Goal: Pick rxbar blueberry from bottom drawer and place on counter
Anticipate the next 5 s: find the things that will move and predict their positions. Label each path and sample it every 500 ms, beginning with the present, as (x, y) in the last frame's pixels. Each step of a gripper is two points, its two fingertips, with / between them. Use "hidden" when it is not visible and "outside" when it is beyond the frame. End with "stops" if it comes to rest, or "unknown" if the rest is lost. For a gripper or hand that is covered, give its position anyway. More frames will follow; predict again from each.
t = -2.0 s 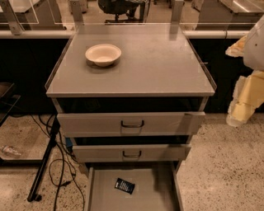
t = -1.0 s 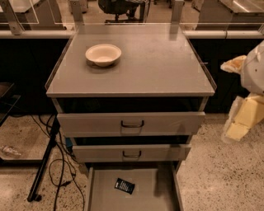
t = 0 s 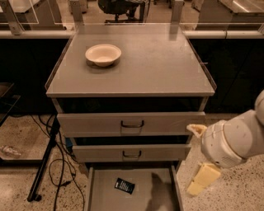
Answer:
robot gripper: (187, 127)/(189, 194) (181, 135)/(180, 200) (171, 143)/(168, 204) (163, 147)/(156, 200) (159, 149)/(151, 197) (160, 150)/(151, 193) (165, 148)/(157, 188) (163, 149)/(156, 188) (159, 156)/(151, 195) (155, 164)/(146, 199) (151, 167)/(143, 201)

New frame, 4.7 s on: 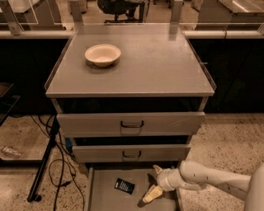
robot gripper: (154, 166)/(144, 201) (150, 168)/(142, 201) (147, 169)/(139, 201) (144, 170)/(134, 203) (139, 171)/(127, 202) (135, 169)/(124, 200) (133, 169)/(122, 199) (133, 169)/(121, 198) (130, 172)/(121, 193) (127, 176)/(122, 188) (127, 177)/(123, 185)

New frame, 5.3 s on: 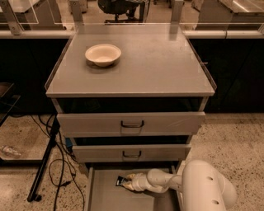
dark blue rxbar blueberry bar: (125, 183) (125, 185) (122, 192) stops
robot gripper: (127, 177)/(123, 185) (127, 177)/(124, 183) (127, 178)/(126, 180) (128, 175)/(128, 177) (128, 176)/(128, 178) (130, 175)/(128, 185) (136, 169)/(130, 198) (135, 169)/(128, 199) (134, 171)/(125, 203) (134, 174)/(122, 206) (131, 178)/(119, 209)

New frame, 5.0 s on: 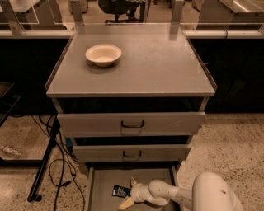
robot gripper: (131, 178)/(119, 209) (130, 179)/(119, 206) (128, 180)/(120, 198) (126, 183)/(120, 195) (126, 183)/(120, 194) (125, 184)/(121, 193) (123, 187)/(122, 191) (126, 185)/(125, 188) (127, 184)/(127, 187) (128, 183)/(127, 187) (128, 181)/(126, 189)

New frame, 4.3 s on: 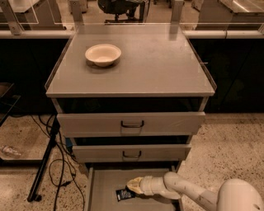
robot gripper: (127, 183)/(127, 186) (128, 182)/(127, 188) (128, 180)/(126, 190) (130, 175)/(126, 196) (133, 171)/(127, 204) (134, 171)/(127, 207) (135, 172)/(126, 209) (134, 172)/(125, 209) (133, 172)/(125, 209) (132, 174)/(125, 209) (130, 176)/(124, 209)

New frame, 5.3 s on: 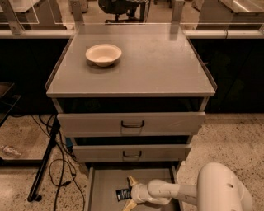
dark blue rxbar blueberry bar: (125, 194) (125, 194) (125, 194) (125, 195) (125, 196) (125, 195) (125, 194) (125, 191) (130, 183) (138, 174) (144, 166)
robot gripper: (129, 177)/(124, 209) (128, 176)/(123, 209) (126, 180)/(122, 207) (124, 185)/(121, 204) (123, 188)/(120, 201) (123, 188)/(120, 200) (123, 187)/(120, 199) (124, 184)/(121, 196) (128, 176)/(126, 188) (136, 167)/(134, 179) (141, 159)/(140, 172)

